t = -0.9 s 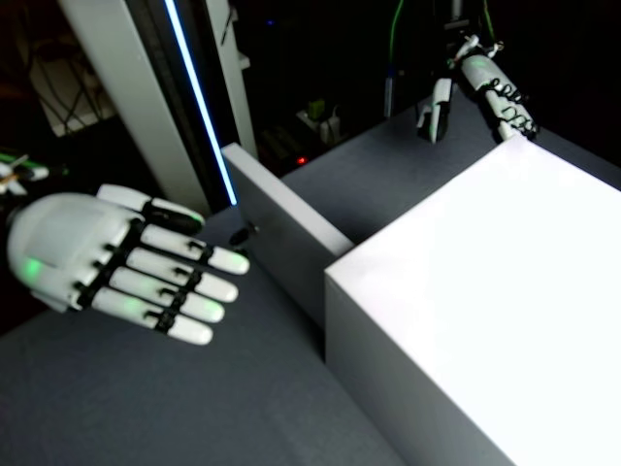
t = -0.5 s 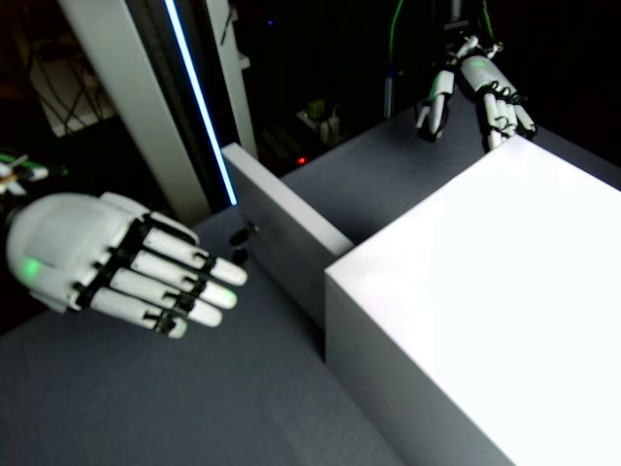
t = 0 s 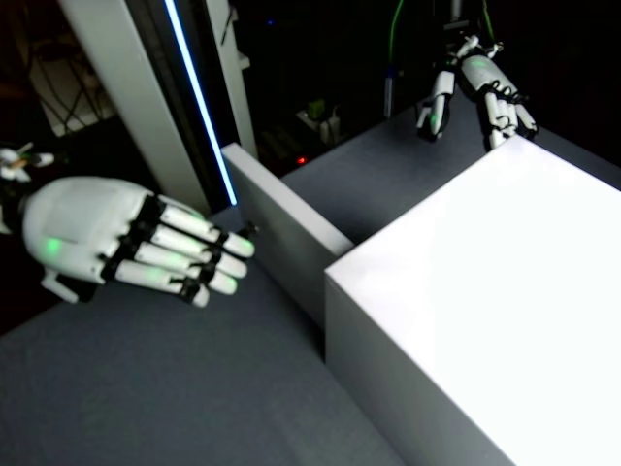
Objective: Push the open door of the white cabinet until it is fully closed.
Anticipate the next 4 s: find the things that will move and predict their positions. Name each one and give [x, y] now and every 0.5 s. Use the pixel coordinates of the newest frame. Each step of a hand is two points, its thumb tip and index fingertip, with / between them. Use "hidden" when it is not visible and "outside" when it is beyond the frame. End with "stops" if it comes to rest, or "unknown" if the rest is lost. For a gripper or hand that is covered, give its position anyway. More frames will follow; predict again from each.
white cabinet door: [287, 239] [287, 239] [310, 229] [343, 223] [374, 224] [411, 239] hidden hidden hidden
left robot hand: [205, 224]/[251, 249] [213, 199]/[264, 226] [238, 197]/[289, 213] [276, 194]/[323, 200] [318, 192]/[362, 197] [347, 202]/[389, 198] [339, 196]/[397, 201] [325, 177]/[381, 174] [277, 191]/[342, 196]
right robot hand: [434, 135]/[496, 149] [436, 135]/[498, 149] [437, 133]/[502, 146] [440, 132]/[504, 144] [442, 131]/[509, 139] [442, 131]/[512, 139] [442, 131]/[511, 139] stops

